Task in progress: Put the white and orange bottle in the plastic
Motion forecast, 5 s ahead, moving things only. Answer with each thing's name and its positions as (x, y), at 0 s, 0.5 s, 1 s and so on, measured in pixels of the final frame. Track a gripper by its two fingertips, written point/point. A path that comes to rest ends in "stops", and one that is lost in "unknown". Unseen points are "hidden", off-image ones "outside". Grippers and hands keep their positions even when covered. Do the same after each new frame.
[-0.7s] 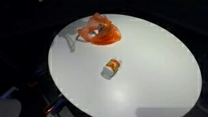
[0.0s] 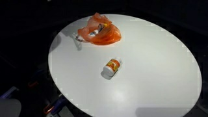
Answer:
white and orange bottle: (112, 67) (112, 67) (112, 67) (112, 67) (112, 67) (112, 67) (112, 66) (109, 62) (107, 58) (100, 44) (94, 33)
black robot gripper: outside outside (79, 19)/(90, 26) (92, 34)/(105, 42) (102, 45)/(116, 53) (104, 48)/(118, 57) (105, 54)/(117, 63) (104, 54)/(114, 61) (103, 54)/(111, 59) (97, 41)/(104, 45) (90, 31)/(97, 34)

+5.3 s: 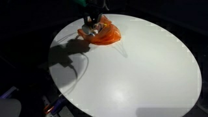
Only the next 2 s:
white and orange bottle: (90, 28) (93, 26) (98, 27) (101, 30) (101, 31)
black robot gripper: (86, 25)/(93, 28) (89, 23)/(96, 27) (93, 24)/(100, 28) (95, 25)/(106, 31) (97, 22)/(108, 30)

